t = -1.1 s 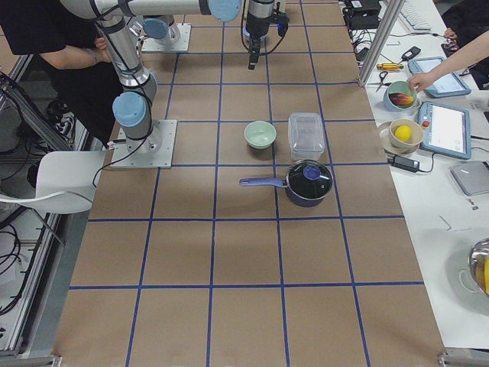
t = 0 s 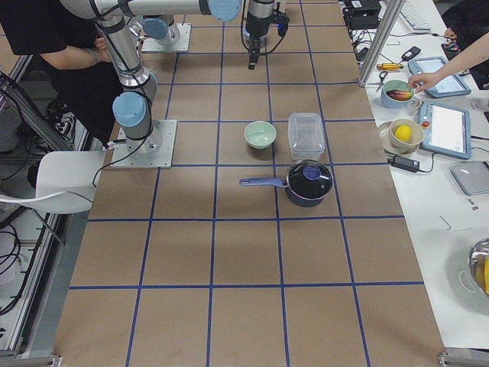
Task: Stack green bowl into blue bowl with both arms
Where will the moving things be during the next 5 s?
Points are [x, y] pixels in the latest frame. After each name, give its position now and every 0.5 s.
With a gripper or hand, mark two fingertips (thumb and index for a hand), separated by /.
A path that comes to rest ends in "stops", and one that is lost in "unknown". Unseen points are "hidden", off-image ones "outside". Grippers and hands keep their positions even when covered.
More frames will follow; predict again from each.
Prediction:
blue bowl: [255, 32] [255, 32] [255, 32] [255, 32] [255, 32] [255, 32] [255, 32] [257, 33] [261, 36] [265, 38] [266, 57]
left gripper: [251, 70]/[253, 64] [251, 70]/[253, 64] [252, 71]/[254, 66] [255, 76]/[257, 71] [258, 82]/[261, 76] [262, 105]/[264, 100] [265, 128]/[266, 123] [266, 142]/[268, 137] [265, 144]/[266, 140] [264, 147]/[265, 143] [261, 142]/[262, 139]
right gripper: outside outside outside outside outside outside outside [254, 42]/[255, 39] [259, 45]/[260, 41] [264, 47]/[264, 44] [268, 67]/[268, 64]
seated person's right hand: [413, 84]/[408, 85] [444, 62]/[439, 66] outside outside outside outside outside outside outside outside [467, 59]/[462, 64]

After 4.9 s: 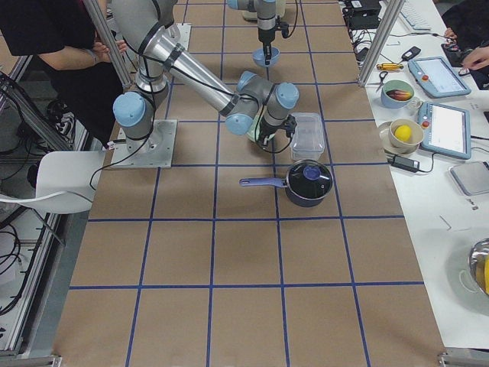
green bowl: [260, 131] [258, 121] [257, 113] [262, 102] [266, 89] [269, 80] [273, 71] [273, 70] [272, 74] stops
blue bowl: [266, 57] hidden hidden hidden hidden hidden [272, 80] stops
left gripper: [262, 144]/[263, 141] [259, 136]/[260, 133] [258, 128]/[258, 125] [262, 117]/[263, 114] [266, 103]/[267, 100] [269, 92]/[270, 89] [272, 81]/[273, 78] [274, 80]/[275, 76] [277, 82]/[278, 77] [273, 81]/[274, 76] [262, 77]/[263, 72]
right gripper: [267, 65]/[267, 62] [270, 73]/[270, 70] [271, 79]/[271, 75] [277, 47]/[277, 43] [280, 18]/[280, 15] outside outside outside outside outside outside
standing person's left hand: [109, 50]/[116, 56] [109, 50]/[116, 56] [109, 50]/[116, 56] [109, 50]/[116, 56] [108, 50]/[115, 57] [105, 76]/[112, 83] [102, 101]/[110, 110] [99, 110]/[106, 118] [96, 113]/[102, 119] [98, 101]/[104, 106] [109, 68]/[116, 74]
standing person's right hand: [99, 41]/[93, 46] [99, 41]/[93, 46] [99, 41]/[93, 46] [99, 41]/[93, 46] [99, 41]/[93, 47] outside outside outside outside outside [102, 46]/[103, 53]

